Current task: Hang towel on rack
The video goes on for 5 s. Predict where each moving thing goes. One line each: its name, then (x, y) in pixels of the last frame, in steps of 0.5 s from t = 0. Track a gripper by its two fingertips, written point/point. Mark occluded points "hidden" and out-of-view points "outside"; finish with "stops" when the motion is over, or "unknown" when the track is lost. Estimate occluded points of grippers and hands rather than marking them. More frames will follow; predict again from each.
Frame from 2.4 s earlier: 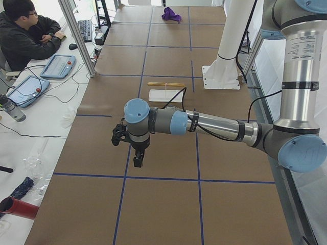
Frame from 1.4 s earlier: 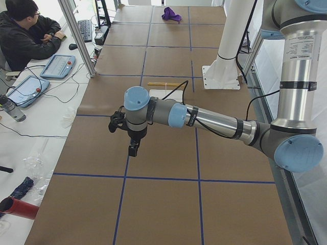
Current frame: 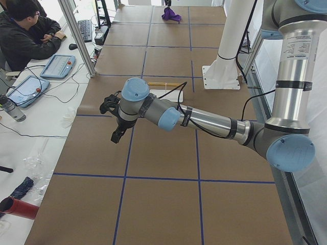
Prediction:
purple towel: (171, 15) (171, 15) (170, 15) (167, 16) (158, 21) (150, 26) (151, 33) (156, 41) (160, 49) (162, 51) (162, 55)
left gripper: (114, 142)/(117, 138) (114, 142)/(117, 138) (114, 142)/(117, 138) (114, 140)/(117, 135) (115, 129)/(117, 124) (115, 118)/(118, 114) (125, 98)/(127, 95) (139, 75)/(141, 72) (153, 51)/(154, 49) (158, 44)/(159, 43) (159, 45)/(160, 43)
right gripper: (169, 8)/(169, 6) (169, 9)/(169, 8) (168, 9)/(168, 8) (162, 8)/(162, 7) (155, 11)/(155, 10) (148, 13)/(148, 12) (149, 19)/(149, 18) (154, 26)/(155, 25) (160, 33)/(160, 32) (163, 34)/(163, 33) (164, 35)/(165, 34)

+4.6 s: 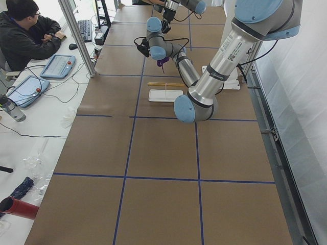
purple towel: (162, 52) (162, 56) (162, 60) (162, 65) (160, 77) (162, 82) (163, 88) stops
left gripper: (159, 43)/(160, 42) (159, 45)/(160, 44) (159, 47)/(160, 46) (159, 49)/(160, 48) (160, 63)/(161, 62) (161, 86)/(162, 85) (160, 105)/(162, 102) (154, 115)/(155, 112) (149, 132)/(150, 128) (145, 157)/(147, 152) (142, 182)/(144, 177)
right gripper: (163, 34)/(164, 33) (164, 35)/(165, 34) (165, 36)/(166, 34) (165, 37)/(167, 35) (162, 33)/(163, 31) (158, 29)/(159, 27) (155, 23)/(156, 21) (157, 16)/(157, 14) (157, 12)/(158, 10) outside outside

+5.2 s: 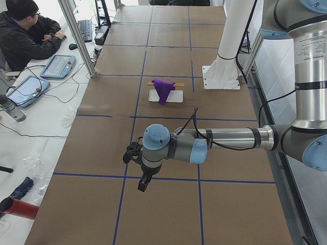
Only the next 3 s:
left gripper: (141, 191)/(143, 186) (145, 192)/(147, 187) (148, 192)/(150, 187) (147, 190)/(149, 185) (146, 188)/(148, 183) stops

